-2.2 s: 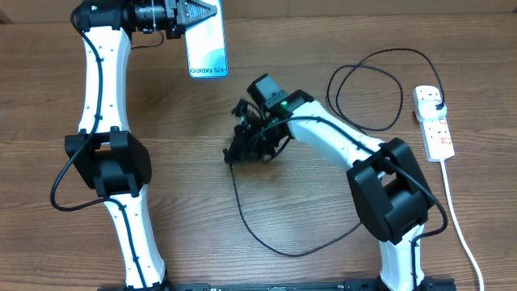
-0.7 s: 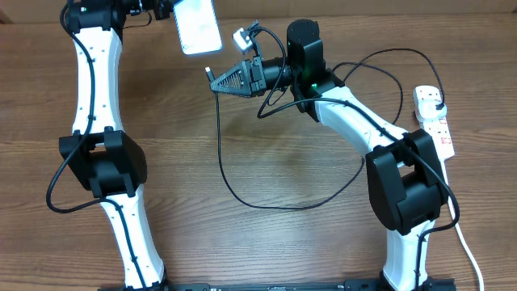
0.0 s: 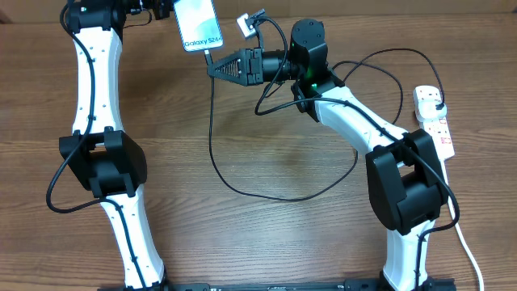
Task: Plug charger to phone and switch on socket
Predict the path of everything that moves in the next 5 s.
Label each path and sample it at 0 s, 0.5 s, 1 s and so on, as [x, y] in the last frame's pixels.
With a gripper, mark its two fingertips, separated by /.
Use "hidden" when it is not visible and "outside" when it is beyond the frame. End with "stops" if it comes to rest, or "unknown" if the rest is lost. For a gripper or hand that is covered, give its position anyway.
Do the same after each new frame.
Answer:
robot's right gripper: [211, 70]/[211, 70] [211, 70]/[211, 70] [211, 69]/[211, 69] [211, 68]/[211, 68] [211, 69]/[211, 69] [211, 70]/[211, 70] [211, 70]/[211, 70] [210, 69]/[210, 69] [210, 70]/[210, 70] [210, 61]/[215, 65] [221, 59]/[229, 69]

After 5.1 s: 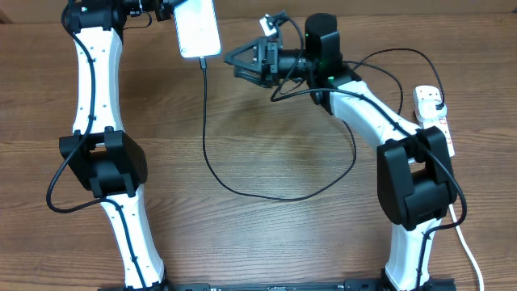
Galaxy smartphone: [196, 19] [197, 25] [224, 59] [267, 103] [274, 116] [279, 126] [279, 128] stops
black charger cable: [322, 123] [322, 124] [329, 134] [338, 145] [344, 150] [349, 154] stops
robot's left gripper: outside outside [234, 37]/[234, 37] [276, 84]/[276, 83] [274, 104]/[274, 104] [285, 107]/[285, 107] [284, 111]/[284, 110] stops
robot's right gripper: [229, 60]/[238, 72] [267, 87]/[285, 104] [287, 94]/[311, 107] [312, 76]/[345, 87] [321, 80]/[357, 91] [322, 84]/[358, 95] stops

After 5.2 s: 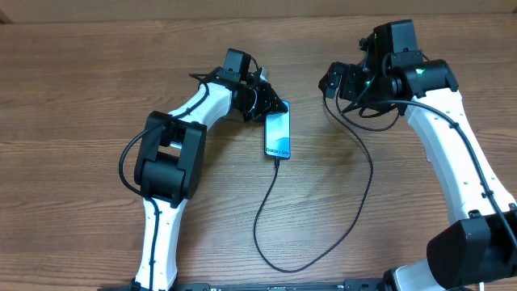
robot's left gripper: [281, 113]/[287, 109] [281, 113]/[288, 108] [278, 114]/[294, 104] [275, 115]/[299, 99] [271, 117]/[296, 100] [261, 120]/[287, 102] [255, 122]/[282, 104] [228, 121]/[260, 112] [183, 93]/[226, 89] stops
robot's right gripper: [322, 86]/[359, 97] [322, 86]/[359, 97] [322, 86]/[359, 97] [322, 86]/[359, 97] [322, 86]/[359, 97] [322, 86]/[359, 97] [322, 87]/[359, 97] [323, 87]/[359, 98] [323, 87]/[359, 98] [322, 88]/[358, 98] [413, 73]/[443, 96]

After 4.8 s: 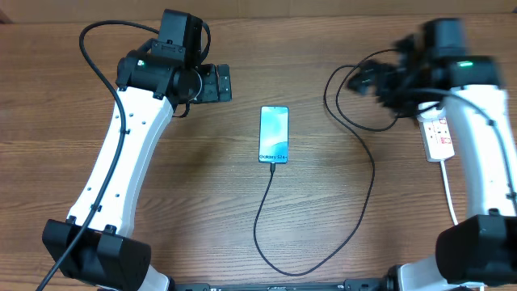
robot's right gripper: [355, 85]/[387, 102] [477, 75]/[504, 104] [465, 89]/[488, 113] [445, 93]/[467, 112] [440, 93]/[463, 111] [429, 97]/[451, 115] [420, 98]/[444, 115] [419, 99]/[443, 116] [419, 102]/[443, 119] [414, 102]/[440, 117] [414, 102]/[440, 117]

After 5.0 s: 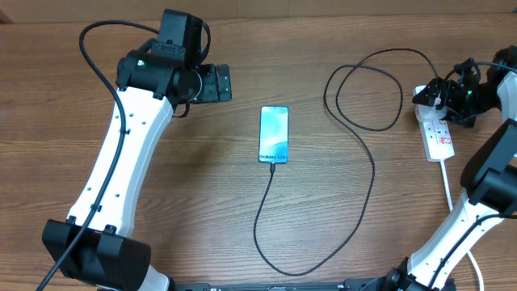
robot's right gripper: [414, 102]/[440, 117] [417, 102]/[441, 120] [418, 99]/[443, 116] [418, 102]/[443, 118] [417, 102]/[443, 119] [418, 104]/[443, 120] [413, 105]/[439, 120] [413, 105]/[440, 121] [450, 86]/[477, 108] [460, 51]/[496, 70] [459, 47]/[496, 66]

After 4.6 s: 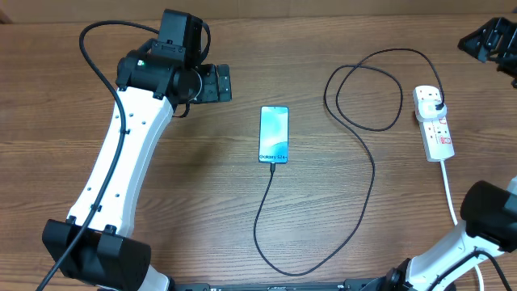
robot's left gripper: [180, 93]/[223, 88] [180, 93]/[223, 88] [180, 94]/[223, 89] [183, 83]/[228, 80] [156, 112]/[201, 108] [108, 133]/[154, 128] [102, 160]/[146, 151] [117, 174]/[157, 162] [129, 173]/[172, 170] stops

